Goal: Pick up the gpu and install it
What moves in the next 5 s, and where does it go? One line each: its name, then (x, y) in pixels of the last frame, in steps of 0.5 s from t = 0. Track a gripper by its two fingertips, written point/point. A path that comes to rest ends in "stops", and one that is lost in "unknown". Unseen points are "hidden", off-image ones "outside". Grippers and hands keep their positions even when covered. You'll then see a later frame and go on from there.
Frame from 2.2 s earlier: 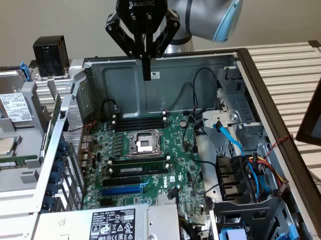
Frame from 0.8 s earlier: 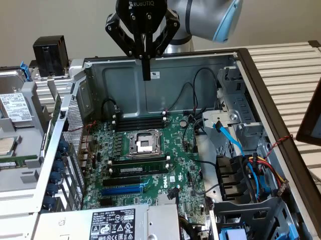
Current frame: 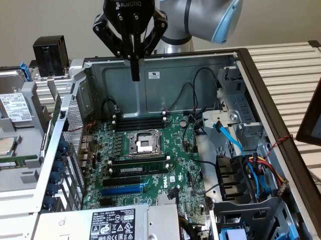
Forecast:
black Robotiq gripper: (134, 81)/(138, 80) (123, 82)/(127, 81) (112, 83)/(116, 82) (102, 83)/(106, 83) (91, 83)/(95, 83) (79, 84)/(83, 83) (68, 84)/(72, 84) (56, 84)/(60, 84) (45, 84)/(49, 84) (35, 83)/(39, 82) (29, 80)/(33, 79)

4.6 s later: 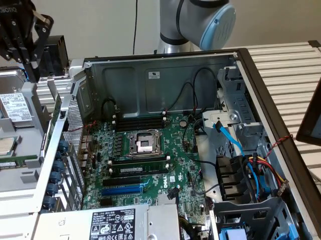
black Robotiq gripper: (33, 83)/(37, 82) (28, 79)/(32, 79) (23, 76)/(27, 75) (19, 74)/(23, 73) (14, 74)/(18, 74) (13, 74)/(17, 74) (13, 74)/(17, 74) (11, 75)/(15, 74) (10, 75)/(14, 75) (11, 78)/(16, 77) (11, 80)/(20, 79)

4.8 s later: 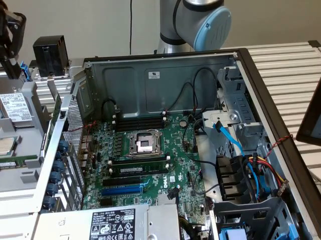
black Robotiq gripper: (12, 79)/(17, 79) (9, 82)/(23, 80) (7, 85)/(27, 82) (7, 89)/(26, 86) (8, 92)/(26, 89) (10, 95)/(28, 91) (11, 96)/(29, 93) (12, 96)/(30, 93) (13, 99)/(32, 96) (14, 103)/(33, 99) (16, 106)/(34, 103)

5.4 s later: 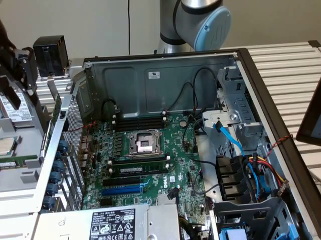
black Robotiq gripper: (17, 109)/(36, 105) (19, 113)/(37, 109) (22, 116)/(40, 113) (25, 121)/(43, 118) (29, 123)/(46, 121) (31, 126)/(48, 124) (32, 130)/(49, 127) (33, 132)/(51, 129) (35, 133)/(52, 130) (36, 134)/(52, 131) (37, 135)/(53, 132)

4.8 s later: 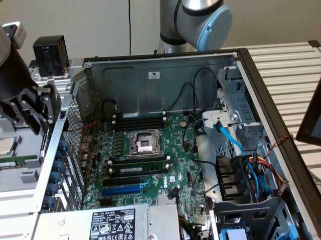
green graphics card: (52, 127) (52, 127) (52, 127) (52, 127) (52, 127) (52, 127) (52, 127) (52, 128) (52, 128) (50, 125) (49, 121)
black Robotiq gripper: (37, 134)/(53, 131) (38, 136)/(54, 133) (39, 138)/(54, 135) (40, 139)/(54, 136) (41, 139)/(55, 136) (43, 139)/(55, 136) (44, 139)/(54, 136) (46, 139)/(54, 137) (47, 139)/(52, 137) (46, 136)/(51, 134) (44, 132)/(50, 130)

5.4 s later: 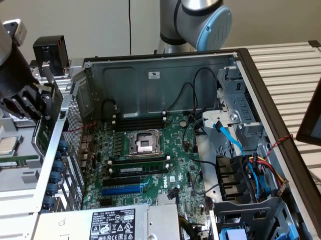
green graphics card: (47, 118) (44, 110) (41, 102) (36, 92) (32, 83) (28, 73) (24, 63) (19, 53) (20, 46) (21, 42) (23, 41)
black Robotiq gripper: (42, 128)/(48, 127) (39, 121)/(46, 119) (35, 113)/(42, 111) (31, 103)/(38, 101) (26, 93)/(34, 91) (22, 83)/(30, 81) (17, 73)/(25, 72) (11, 64)/(20, 62) (12, 56)/(21, 54) (14, 52)/(22, 50) (16, 50)/(24, 49)

